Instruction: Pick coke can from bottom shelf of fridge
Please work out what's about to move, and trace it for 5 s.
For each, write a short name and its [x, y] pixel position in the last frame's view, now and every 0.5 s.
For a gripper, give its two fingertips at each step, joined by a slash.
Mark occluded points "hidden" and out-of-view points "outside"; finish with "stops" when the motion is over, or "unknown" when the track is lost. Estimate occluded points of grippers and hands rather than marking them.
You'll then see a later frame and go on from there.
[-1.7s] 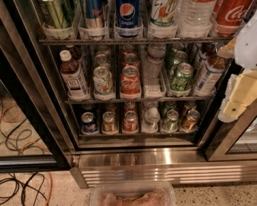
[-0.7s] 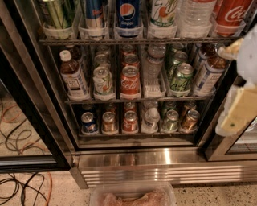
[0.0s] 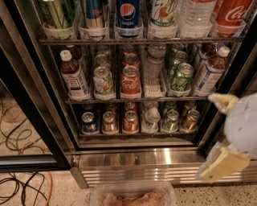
robot gripper with yellow fingers: [197, 177]/[209, 97] [191, 180]/[203, 101] [177, 187]/[196, 114] [158, 194]/[189, 131] [147, 178]/[185, 128] [146, 173]/[188, 127] [147, 170]/[193, 136] [152, 168]/[202, 148] [159, 163]/[213, 156] [145, 169]/[194, 151] [124, 181]/[173, 151]

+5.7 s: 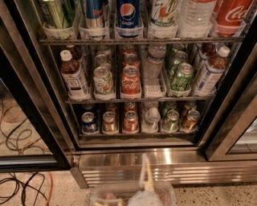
robot gripper with yellow fingers: [94, 201]/[144, 155] [89, 200]/[142, 158] [86, 199]/[141, 164] [86, 200]/[140, 164] [90, 196]/[144, 163] [98, 189]/[150, 160] [100, 187]/[153, 159] [99, 179]/[149, 154] [96, 174]/[143, 151] [98, 165]/[144, 148] [100, 158]/[146, 146]

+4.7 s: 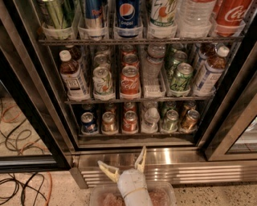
robot gripper with yellow fingers: [99, 162]/[145, 147] [101, 156]/[147, 145] [106, 149]/[149, 142] [106, 149]/[149, 141] [107, 148]/[149, 139] [107, 145]/[148, 137] [108, 142]/[147, 134] [112, 138]/[143, 132] [111, 137]/[141, 131] [111, 135]/[140, 129] [114, 131]/[140, 127]

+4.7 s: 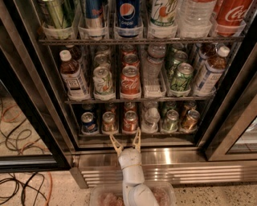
robot gripper with yellow fingers: [111, 135]/[139, 129] [115, 130]/[140, 125] [119, 125]/[141, 122] [121, 122]/[142, 120] [120, 124]/[142, 121] [118, 126]/[140, 123] [116, 128]/[137, 125] [113, 130]/[136, 125] [114, 129]/[137, 125] [115, 128]/[136, 123] [118, 123]/[139, 119]

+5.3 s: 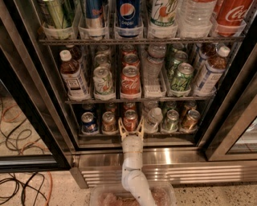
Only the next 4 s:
red coke can: [130, 120] [132, 120] [131, 120] [131, 120] [131, 117] [131, 114] [133, 115] [137, 122] [140, 135]
robot gripper with yellow fingers: [120, 119]/[143, 117] [122, 118]/[141, 116] [122, 118]/[140, 116] [122, 118]/[140, 116] [122, 114]/[141, 113] [121, 112]/[141, 111] [123, 112]/[143, 110] [128, 120]/[148, 117] [131, 134]/[152, 128]

